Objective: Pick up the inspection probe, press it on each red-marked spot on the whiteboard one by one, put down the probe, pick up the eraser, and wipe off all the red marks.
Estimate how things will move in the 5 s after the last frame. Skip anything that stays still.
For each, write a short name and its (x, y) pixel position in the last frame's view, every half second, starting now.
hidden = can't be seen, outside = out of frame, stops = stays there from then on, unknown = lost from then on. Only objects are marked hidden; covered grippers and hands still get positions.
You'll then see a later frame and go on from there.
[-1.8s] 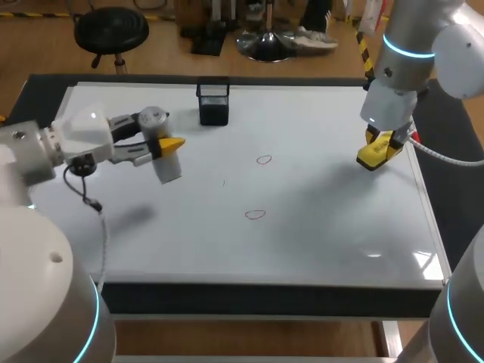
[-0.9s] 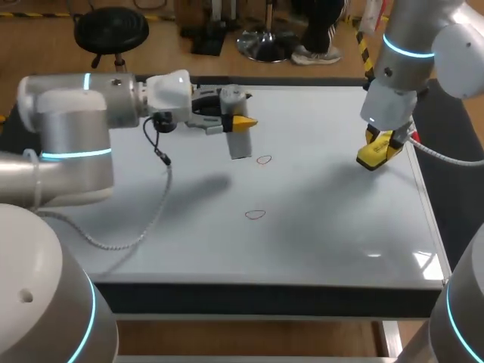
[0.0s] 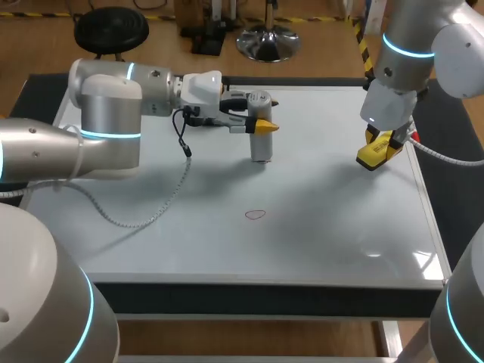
gray cylindrical inspection probe: (260, 127) (262, 129) (263, 130) (264, 129) (263, 124) (259, 105) (257, 82) (255, 62) (255, 51) (256, 46) (257, 47)
robot's left gripper: (272, 112) (274, 115) (275, 117) (275, 117) (276, 112) (270, 91) (269, 67) (267, 46) (267, 36) (269, 32) (270, 33)

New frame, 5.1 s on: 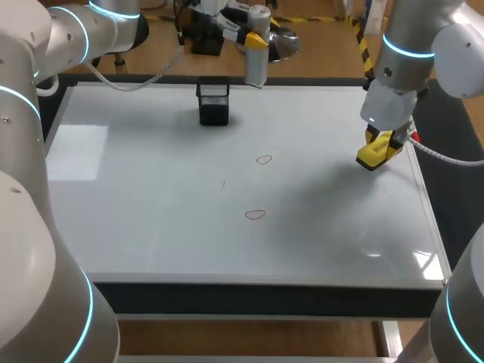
yellow whiteboard eraser: (380, 150) (359, 147) (317, 145) (276, 146) (256, 150) (254, 153) (263, 156) (280, 157) (295, 150) (323, 144) (349, 142)
robot's right gripper: (381, 149) (368, 146) (318, 143) (273, 142) (254, 146) (254, 151) (264, 154) (281, 155) (294, 149) (326, 137) (355, 140)

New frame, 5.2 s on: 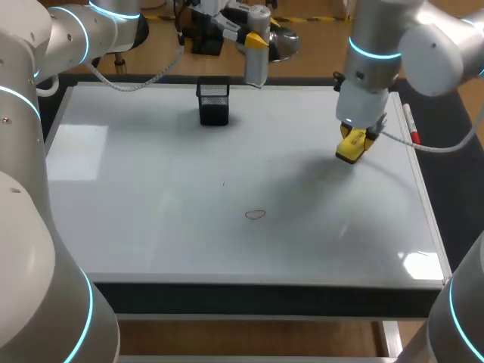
gray cylindrical inspection probe: (257, 47) (258, 48) (262, 53) (262, 63) (261, 72) (255, 92) (251, 115) (247, 138) (251, 160) (252, 175) (251, 179)
robot's left gripper: (270, 33) (270, 33) (274, 40) (274, 52) (272, 61) (266, 81) (261, 108) (258, 130) (263, 152) (263, 169) (266, 178)

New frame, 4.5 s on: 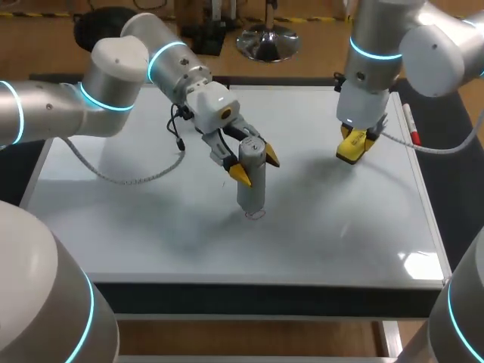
gray cylindrical inspection probe: (252, 175) (251, 179) (251, 182) (250, 184) (248, 183) (246, 183) (224, 153) (197, 124) (169, 110) (147, 106) (140, 105)
robot's left gripper: (263, 169) (266, 178) (266, 178) (259, 178) (259, 179) (256, 178) (238, 149) (205, 119) (177, 104) (154, 99) (146, 98)

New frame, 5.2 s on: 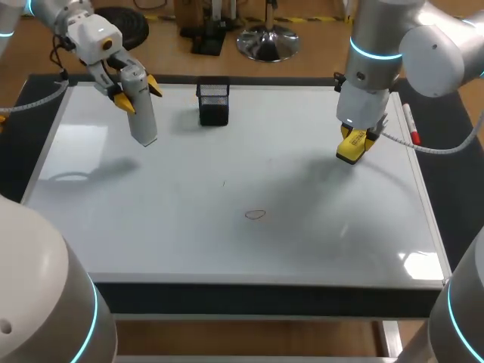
yellow whiteboard eraser: (355, 144) (355, 144) (339, 152) (312, 182) (281, 201) (253, 208) (241, 210) (247, 209) (263, 208) (277, 204) (284, 186)
robot's right gripper: (358, 141) (358, 141) (342, 149) (314, 179) (282, 198) (251, 207) (239, 208) (244, 207) (263, 207) (281, 204) (284, 180)

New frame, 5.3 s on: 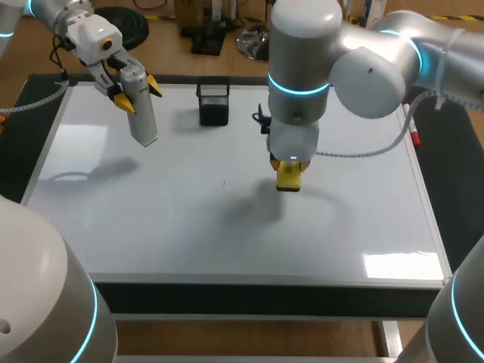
yellow whiteboard eraser: (289, 169) (289, 169) (285, 149) (280, 129) (277, 117) (275, 118) stops
robot's right gripper: (289, 167) (289, 166) (291, 141) (282, 122) (274, 113) (272, 113) (273, 116) (278, 112) (300, 104) (325, 90) (332, 86)

